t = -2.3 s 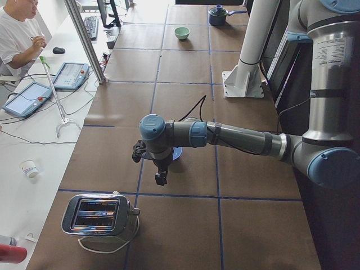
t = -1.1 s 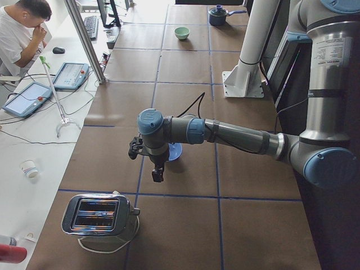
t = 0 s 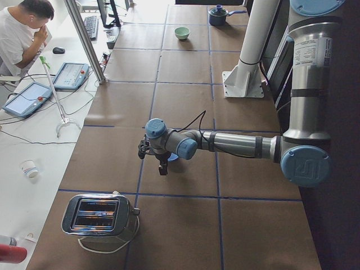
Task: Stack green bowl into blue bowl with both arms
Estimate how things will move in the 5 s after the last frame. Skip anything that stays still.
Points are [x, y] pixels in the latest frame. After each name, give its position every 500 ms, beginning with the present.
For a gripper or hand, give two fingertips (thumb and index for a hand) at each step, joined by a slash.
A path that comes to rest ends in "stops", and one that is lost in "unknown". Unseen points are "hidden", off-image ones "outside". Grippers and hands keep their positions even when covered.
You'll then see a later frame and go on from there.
blue bowl: [172, 151] hidden hidden hidden [176, 76] [179, 77] stops
robot's left gripper: [166, 173]/[169, 157] [169, 167]/[169, 153] [166, 148]/[166, 146] [167, 106]/[167, 105] [178, 84]/[178, 84] [184, 85]/[184, 84] [185, 85]/[184, 84] [182, 84]/[180, 74] [180, 85]/[178, 74] [180, 85]/[177, 74] [176, 79]/[174, 68]
robot's right gripper: [180, 3]/outside [180, 3]/outside [180, 4]/outside [180, 4]/outside [180, 4]/[180, 0] [180, 5]/[180, 1] [180, 6]/[180, 2] [181, 13]/[180, 9] [182, 25]/[181, 22] [183, 31]/[183, 28] [181, 34]/[181, 34]

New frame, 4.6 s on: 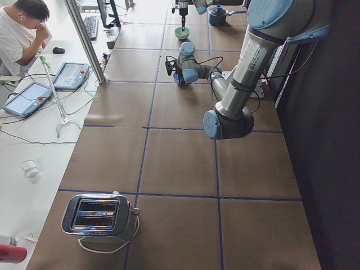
robot's left gripper: [180, 85]/[177, 74] [176, 78]/[173, 66] [172, 78]/[169, 65] [171, 80]/[168, 67] [171, 81]/[167, 68] [171, 81]/[167, 68] [171, 80]/[167, 67] [171, 80]/[167, 67] [171, 84]/[168, 71] [172, 109]/[172, 96] [163, 140]/[168, 126]
robot's right gripper: [183, 32]/[183, 29] [181, 35]/[181, 35] [179, 52]/[179, 52] [179, 62]/[179, 62] [183, 69]/[183, 69] [183, 71]/[183, 70] [184, 72]/[184, 71] [182, 68]/[185, 65] [180, 49]/[184, 47] [177, 27]/[178, 24] [178, 10]/[177, 6]

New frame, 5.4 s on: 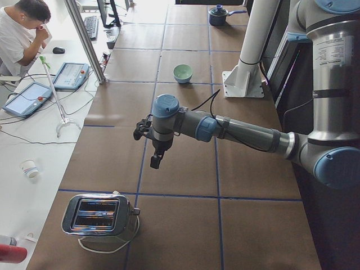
black computer mouse: [58, 50] [58, 50] [58, 50] [59, 50] [59, 50] [60, 50] [69, 48] [73, 48] stops
hand on the left: [40, 27]/[44, 29] [41, 27]/[44, 28] [41, 27]/[45, 28] [43, 29]/[47, 29] [49, 41]/[53, 37] [56, 52]/[60, 46] [66, 50]/[71, 44] [69, 48]/[74, 44] [70, 48]/[75, 44] [70, 48]/[75, 44] [57, 51]/[61, 49]
robot's left gripper: [157, 167]/[165, 150] [174, 180]/[178, 160] [174, 184]/[177, 164] [176, 187]/[179, 167] [175, 186]/[179, 166] [175, 186]/[178, 166] [173, 185]/[177, 165] [172, 184]/[176, 165] [172, 183]/[176, 164] [174, 184]/[178, 164] [175, 184]/[179, 165]

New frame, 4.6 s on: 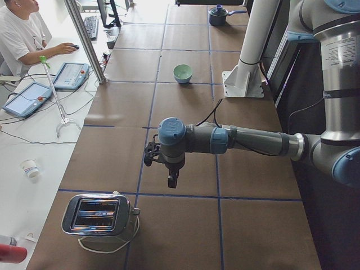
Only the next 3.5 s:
hand on the left: [70, 48]/[75, 44] [55, 51]/[59, 50] [41, 53]/[43, 56] [42, 56]/[46, 55] [43, 57]/[47, 59] [43, 57]/[47, 62] stops

